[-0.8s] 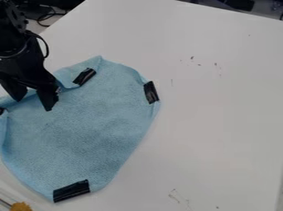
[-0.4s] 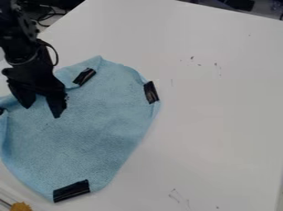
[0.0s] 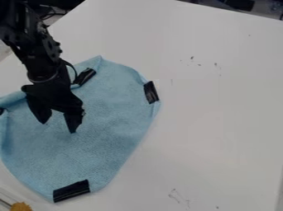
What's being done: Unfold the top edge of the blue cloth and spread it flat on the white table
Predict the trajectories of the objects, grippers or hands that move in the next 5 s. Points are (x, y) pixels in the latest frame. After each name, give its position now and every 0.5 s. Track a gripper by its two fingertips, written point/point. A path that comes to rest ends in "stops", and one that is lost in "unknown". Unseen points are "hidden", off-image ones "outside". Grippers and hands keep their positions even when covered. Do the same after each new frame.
blue cloth with black tape: (76, 127) (80, 128) (84, 129) (88, 131) (93, 132) (95, 133) (95, 133) (94, 132) (93, 131) (92, 129) (90, 125)
black robot gripper: (43, 123)/(73, 133) (52, 126)/(81, 136) (61, 129)/(89, 139) (64, 123)/(93, 134) (67, 117)/(97, 128) (66, 111)/(91, 122) (61, 106)/(77, 114) (55, 101)/(65, 106) (45, 95)/(54, 99) (35, 90)/(42, 92) (32, 75)/(43, 80)

